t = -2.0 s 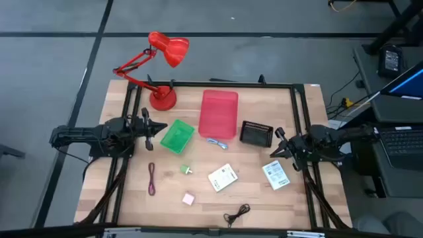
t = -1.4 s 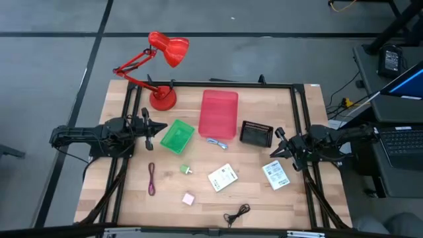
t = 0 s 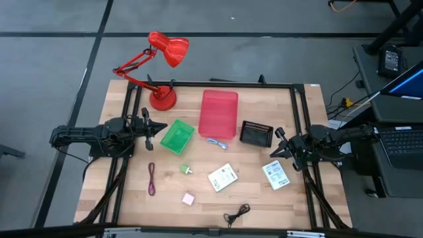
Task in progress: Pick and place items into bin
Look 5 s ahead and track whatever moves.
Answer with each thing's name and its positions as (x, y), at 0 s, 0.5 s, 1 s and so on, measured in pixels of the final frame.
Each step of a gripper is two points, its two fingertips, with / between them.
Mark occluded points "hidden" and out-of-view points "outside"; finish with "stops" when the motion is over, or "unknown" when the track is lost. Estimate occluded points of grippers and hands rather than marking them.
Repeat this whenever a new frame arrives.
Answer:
robot's right gripper: (270, 156)/(270, 156) (270, 156)/(270, 156) (270, 156)/(270, 156) (270, 156)/(270, 156) (270, 156)/(270, 156) (270, 156)/(270, 156) (270, 156)/(270, 156) (270, 156)/(270, 156) (270, 156)/(270, 156) (267, 149)/(267, 149) (265, 144)/(265, 144)

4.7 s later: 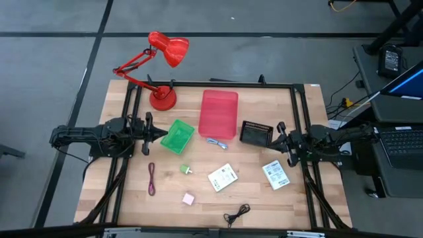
robot's left gripper: (168, 133)/(168, 133) (174, 129)/(174, 129) (188, 144)/(188, 144) (198, 160)/(198, 160) (205, 171)/(205, 171) (207, 175)/(207, 175) (208, 176)/(208, 176) (212, 178)/(212, 178) (216, 188)/(216, 188) stops
robot's right gripper: (266, 146)/(266, 146) (262, 143)/(262, 143) (254, 144)/(254, 144) (250, 156)/(250, 156) (248, 170)/(248, 170) (245, 174)/(245, 174) (242, 175)/(242, 175) stops

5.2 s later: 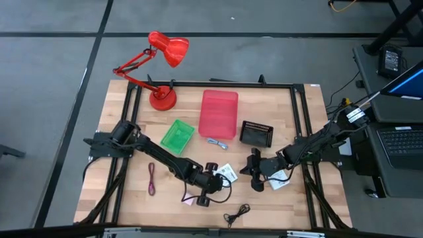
white labelled box: (223, 177) (223, 177) (223, 177) (223, 177) (223, 177) (223, 177) (222, 178) (222, 178) (221, 178) (220, 168) (215, 146)
robot's left gripper: (218, 189)/(218, 190) (217, 190)/(217, 190) (216, 189)/(216, 189) (215, 189)/(215, 189) (215, 189)/(215, 189) (214, 190)/(214, 190) (215, 190)/(215, 190) (213, 189)/(213, 189) (207, 181)/(207, 181) (200, 168)/(200, 168) (193, 152)/(193, 152)
robot's right gripper: (240, 173)/(240, 173) (239, 170)/(239, 170) (239, 171)/(239, 170) (236, 174)/(237, 169) (232, 172)/(234, 167) (228, 176)/(229, 171) (227, 177)/(228, 175) (226, 179)/(226, 178) (229, 176)/(228, 176) (229, 167)/(229, 166) (224, 144)/(224, 143)

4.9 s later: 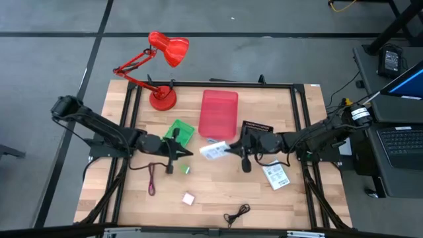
white labelled box: (215, 150) (216, 131) (217, 117) (218, 114) (221, 115) (222, 119) (221, 123) stops
robot's right gripper: (225, 149)/(225, 148) (225, 127)/(225, 127) (225, 118)/(226, 117) (225, 112)/(225, 112) (230, 114)/(230, 114) (229, 119)/(229, 119) (226, 122)/(227, 120) (221, 109)/(222, 107) (220, 122)/(220, 118) (222, 145)/(221, 141) (227, 160)/(227, 158)

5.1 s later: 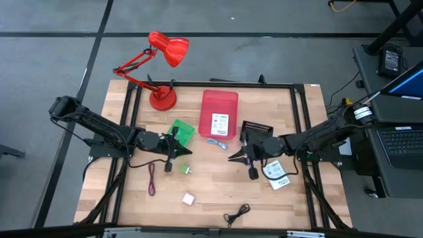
green charger plug: (186, 170) (186, 170) hidden (186, 170) hidden hidden hidden hidden (186, 169) (187, 165) (187, 160)
robot's left gripper: (192, 153)/(192, 153) (195, 163)/(195, 163) (193, 170)/(193, 172) (188, 163)/(188, 171) (188, 164)/(187, 173) (187, 166)/(186, 174) (187, 167)/(185, 173) (187, 168)/(185, 174) (191, 166)/(189, 173) (191, 162)/(189, 169) (190, 159)/(188, 165)

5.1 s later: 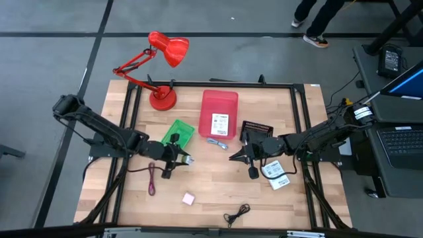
green charger plug: (186, 159) (182, 145) (179, 136) stops
robot's left gripper: (190, 157)/(189, 164) (187, 143)/(187, 150) (179, 133)/(180, 139) (178, 133)/(180, 139) (178, 136)/(179, 141) (178, 134)/(180, 141) (183, 134)/(184, 140) (180, 147)/(181, 150) (176, 161)/(176, 161) (177, 164)/(177, 164) (180, 167)/(180, 167)
robot's right gripper: (229, 159)/(229, 159) (229, 159)/(229, 159) (229, 159)/(229, 159) (229, 159)/(229, 159) (229, 159)/(229, 159) (229, 159)/(229, 159) (229, 159)/(229, 159) (229, 159)/(229, 159) (230, 160)/(229, 159) (234, 174)/(234, 173) (239, 186)/(237, 179)

